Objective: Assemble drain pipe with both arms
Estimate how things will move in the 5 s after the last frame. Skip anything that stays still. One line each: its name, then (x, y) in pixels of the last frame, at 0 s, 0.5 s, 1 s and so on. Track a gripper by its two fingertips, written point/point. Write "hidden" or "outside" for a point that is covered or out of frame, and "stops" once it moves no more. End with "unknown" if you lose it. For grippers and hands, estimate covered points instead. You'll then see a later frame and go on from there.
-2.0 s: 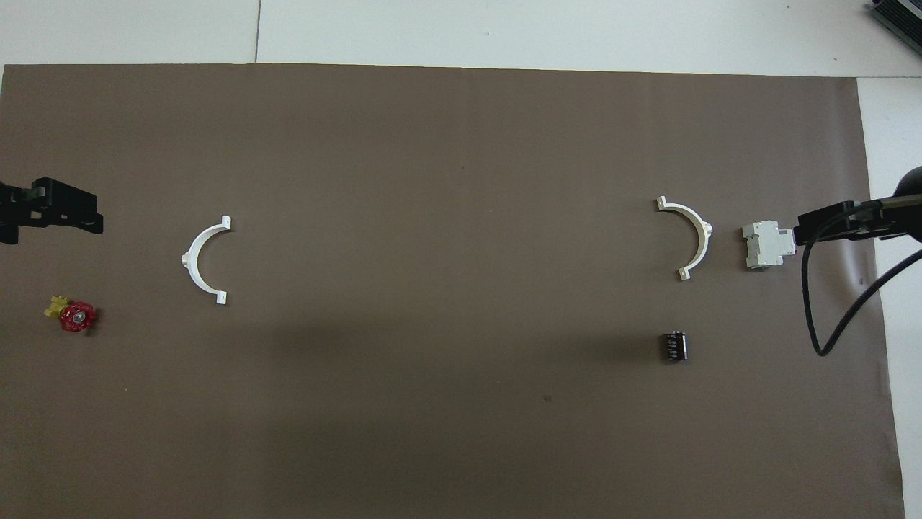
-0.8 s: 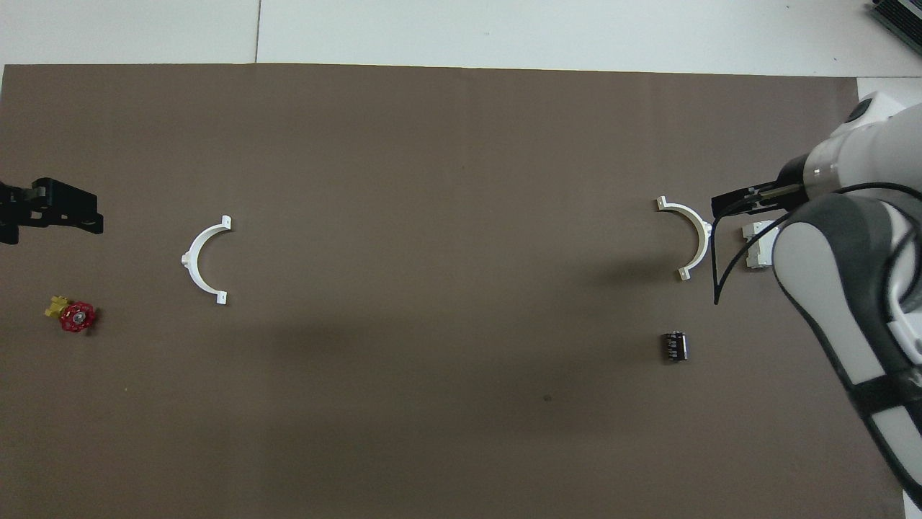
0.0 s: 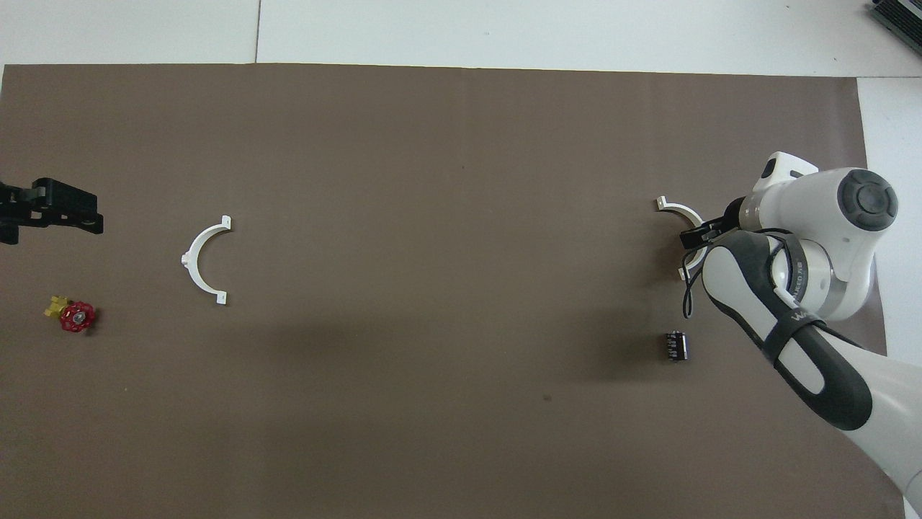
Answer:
white half-ring pipe clamp: (686, 238) (687, 232) (659, 218) (563, 235) (491, 257) (462, 273) stops
robot's left gripper: (89, 222)/(8, 233) (89, 222)/(8, 233) (89, 222)/(8, 233) (89, 222)/(8, 233) (89, 222)/(8, 233) (89, 222)/(8, 233) (89, 222)/(8, 233) (89, 222)/(8, 233) (89, 222)/(9, 233) (89, 222)/(8, 233) (115, 224)/(34, 232)
robot's right gripper: (730, 216)/(688, 234) (708, 216)/(698, 221) (676, 207)/(666, 209) (575, 227)/(564, 229) (507, 247)/(497, 249) (483, 262)/(473, 265) (495, 254)/(457, 262) (632, 206)/(575, 204) (773, 243)/(710, 231) (885, 260)/(812, 252) (917, 250)/(834, 246)

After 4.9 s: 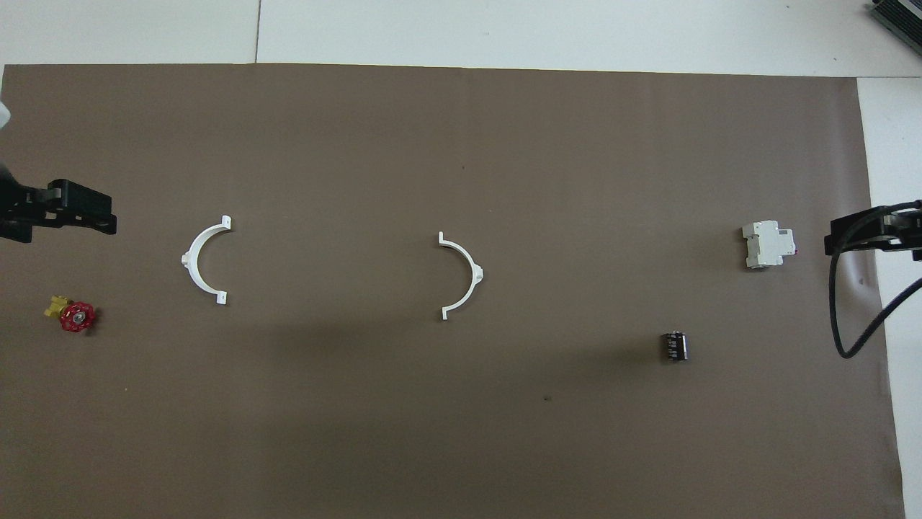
white half-ring pipe clamp: (207, 259) (207, 259) (207, 259) (207, 259) (207, 259) (208, 259) (211, 258) (226, 252) (322, 242) (403, 254) (415, 250)
robot's left gripper: (106, 222)/(25, 231) (133, 206)/(64, 216) (185, 197)/(131, 211) (207, 229)/(159, 249) (211, 242)/(163, 261) (215, 253)/(167, 273) (215, 263)/(196, 271) (208, 258)/(204, 259) (316, 255)/(312, 257) (402, 266)/(398, 269) (403, 263)/(400, 265)
robot's right gripper: (918, 250)/(834, 245) (903, 247)/(820, 247) (885, 245)/(803, 248) stops

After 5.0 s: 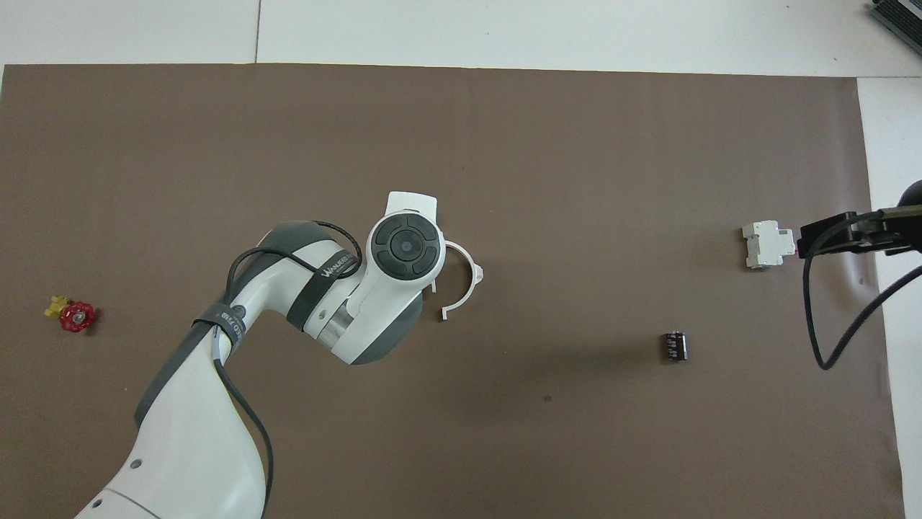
white half-ring pipe clamp: (415, 249) (418, 261) hidden (422, 275) stops
robot's left gripper: (403, 262)/(400, 264) (401, 277)/(398, 279) (408, 291)/(405, 293) (416, 292)/(413, 294) (418, 288)/(415, 290) (418, 287)/(415, 290) (431, 277)/(399, 301) (355, 248)/(302, 274) (217, 242)/(150, 255) (72, 242)/outside (63, 242)/outside

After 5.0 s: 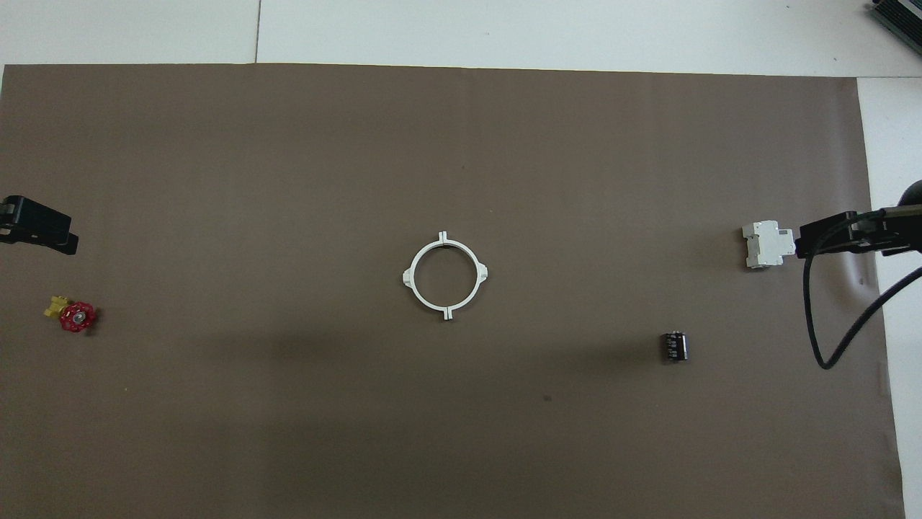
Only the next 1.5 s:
robot's left gripper: (60, 244)/outside (89, 244)/(7, 239) stops

